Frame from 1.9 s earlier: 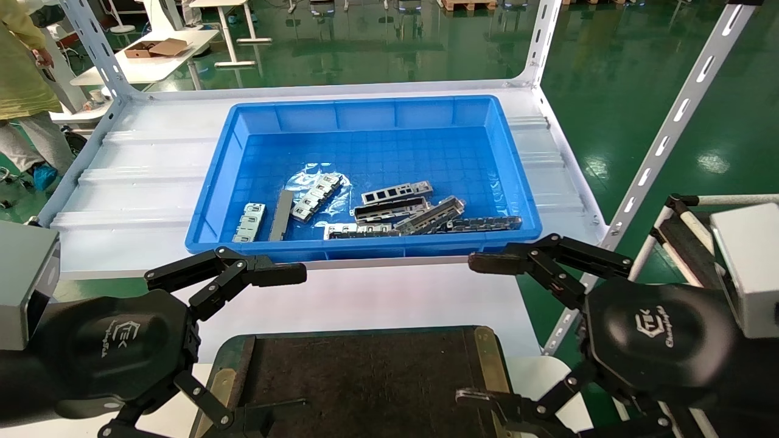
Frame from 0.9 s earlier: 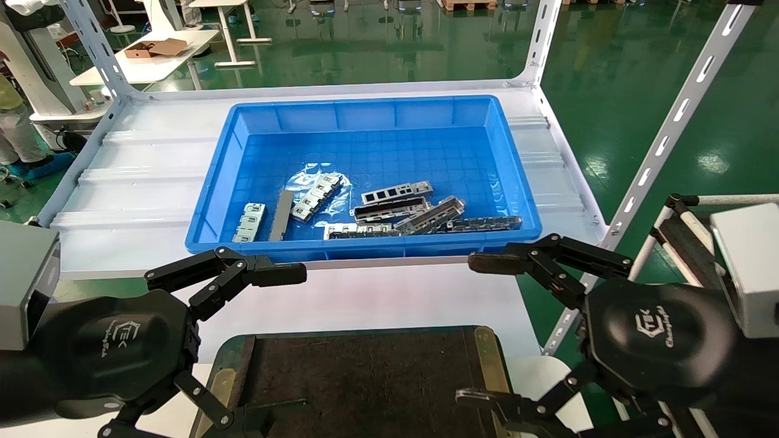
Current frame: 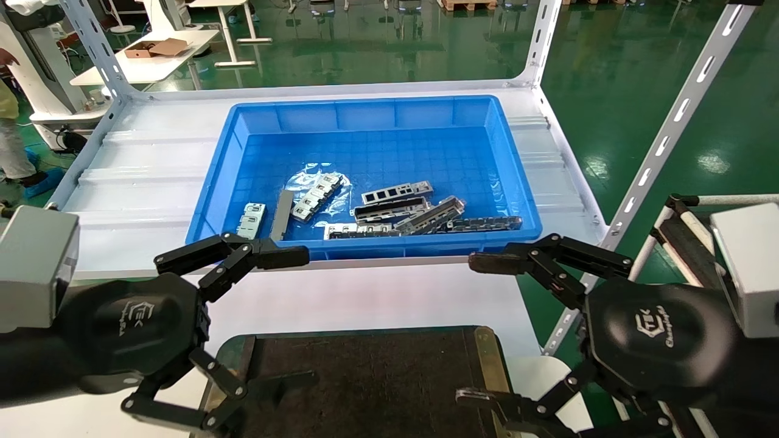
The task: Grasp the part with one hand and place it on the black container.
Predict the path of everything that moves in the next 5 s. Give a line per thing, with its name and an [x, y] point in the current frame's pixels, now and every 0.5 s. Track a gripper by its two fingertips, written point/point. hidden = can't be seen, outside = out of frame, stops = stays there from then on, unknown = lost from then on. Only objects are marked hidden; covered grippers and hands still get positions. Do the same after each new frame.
perforated silver metal bracket: [397, 192] [397, 192] [397, 192] [397, 192] [397, 192] [397, 192] [397, 192] [396, 192] [389, 186] [384, 163] [392, 128]
robot's left gripper: [305, 365]/[299, 267] [360, 287]/[342, 214] [389, 211]/[364, 158] [394, 175]/[365, 133] [387, 172]/[356, 138] [390, 184]/[359, 152] [394, 192]/[362, 162] [390, 197]/[363, 172] [379, 195]/[362, 181] [370, 181]/[362, 175] [379, 140]/[371, 136]
robot's right gripper: [468, 397]/[468, 259] [468, 397]/[468, 259] [468, 397]/[468, 259] [468, 397]/[468, 259] [468, 397]/[468, 259] [468, 397]/[468, 259] [467, 396]/[467, 260] [459, 382]/[460, 267] [445, 351]/[447, 289] [441, 327]/[442, 310] [441, 321]/[441, 315]

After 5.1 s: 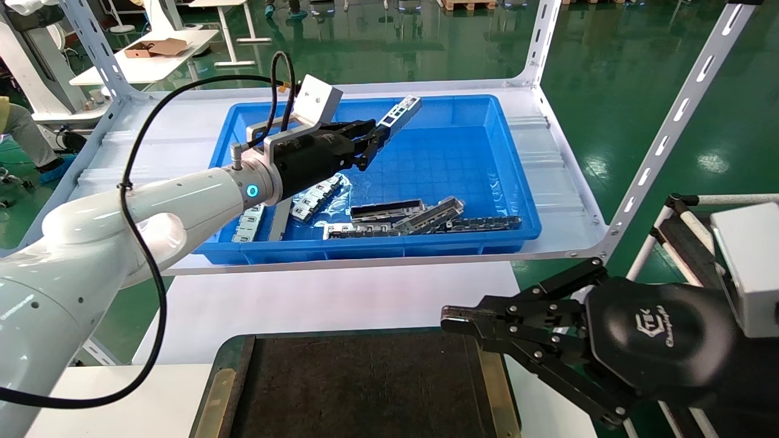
perforated silver metal bracket: [393, 120] [437, 164] [455, 261] [444, 346] [431, 386] [418, 373] [405, 359] [399, 365] [398, 367] [401, 368] [407, 369]
robot's left gripper: [384, 137]/[377, 131] [422, 173]/[416, 165] [412, 286]/[408, 275] [410, 383]/[405, 372] [408, 400]/[400, 393] [402, 379]/[393, 377] [401, 374]/[393, 374] [396, 380]/[388, 381] [393, 385]/[385, 387] [400, 385]/[389, 388] [415, 379]/[391, 382]
robot's right gripper: [441, 321]/[441, 315] [441, 321]/[441, 315] [441, 321]/[441, 315] [441, 321]/[441, 315] [441, 321]/[441, 315] [441, 321]/[441, 315] [441, 321]/[441, 315] [441, 321]/[441, 315] [441, 321]/[441, 315] [441, 327]/[442, 309] [445, 351]/[447, 289]

